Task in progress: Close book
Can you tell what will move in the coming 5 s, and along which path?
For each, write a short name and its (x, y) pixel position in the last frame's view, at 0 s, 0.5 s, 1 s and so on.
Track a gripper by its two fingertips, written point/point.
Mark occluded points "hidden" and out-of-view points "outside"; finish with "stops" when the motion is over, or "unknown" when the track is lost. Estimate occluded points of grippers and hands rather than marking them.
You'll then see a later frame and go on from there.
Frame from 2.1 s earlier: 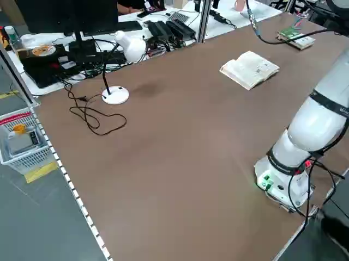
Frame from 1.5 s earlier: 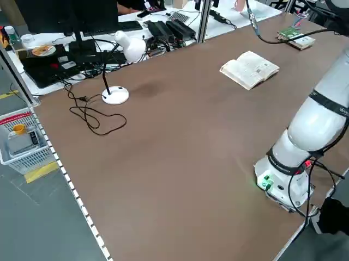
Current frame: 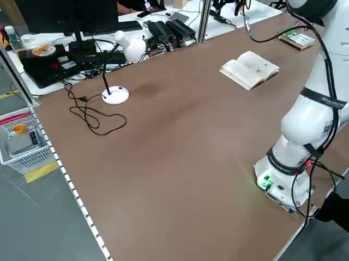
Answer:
black robot gripper: (218, 16)/(236, 15) (224, 26)/(242, 24) (228, 34)/(246, 32) (230, 40)/(246, 38) (231, 43)/(247, 42) (231, 46)/(247, 44) (232, 49)/(248, 47) (231, 50)/(248, 49) (230, 52)/(250, 51) (229, 54)/(251, 52) (228, 57)/(251, 54)

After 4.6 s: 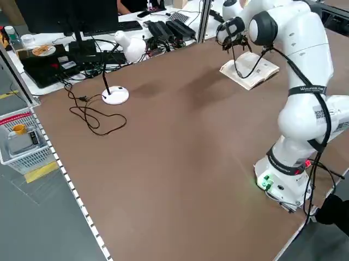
black robot gripper: (228, 54)/(251, 52) (228, 58)/(251, 55) (227, 60)/(251, 56) (227, 62)/(251, 56) (227, 60)/(249, 54) (226, 58)/(248, 52) (227, 58)/(248, 52) (227, 59)/(248, 53) (227, 60)/(248, 53) (227, 63)/(247, 55) (227, 65)/(246, 57)

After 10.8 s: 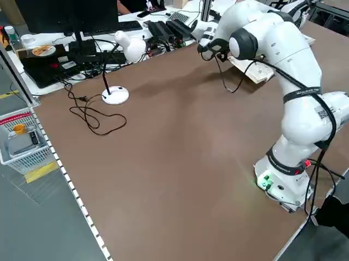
black robot gripper: (225, 61)/(243, 53) (228, 60)/(246, 51) (231, 58)/(249, 50) (235, 56)/(252, 48) (239, 56)/(256, 48) (243, 56)/(260, 48) (245, 55)/(262, 47) (244, 53)/(261, 45) (243, 51)/(261, 44) (240, 48)/(258, 41) (237, 44)/(254, 37)

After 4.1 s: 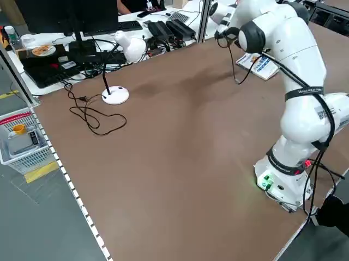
black robot gripper: (243, 51)/(261, 44) (240, 47)/(257, 40) (236, 44)/(254, 36) (227, 35)/(245, 29) (222, 28)/(240, 23) (218, 25)/(234, 21) (211, 23)/(228, 21) (207, 23)/(224, 20) (203, 23)/(220, 20) (202, 21)/(219, 19) (203, 19)/(219, 17)

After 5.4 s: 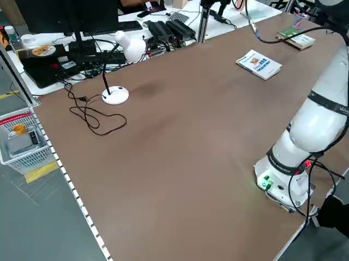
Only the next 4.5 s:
black robot gripper: (203, 18)/(220, 16) (204, 14)/(221, 11) (205, 11)/(223, 8) (207, 9)/(224, 6) (205, 8)/(222, 6) (202, 9)/(220, 6) (202, 8)/(221, 4) stops

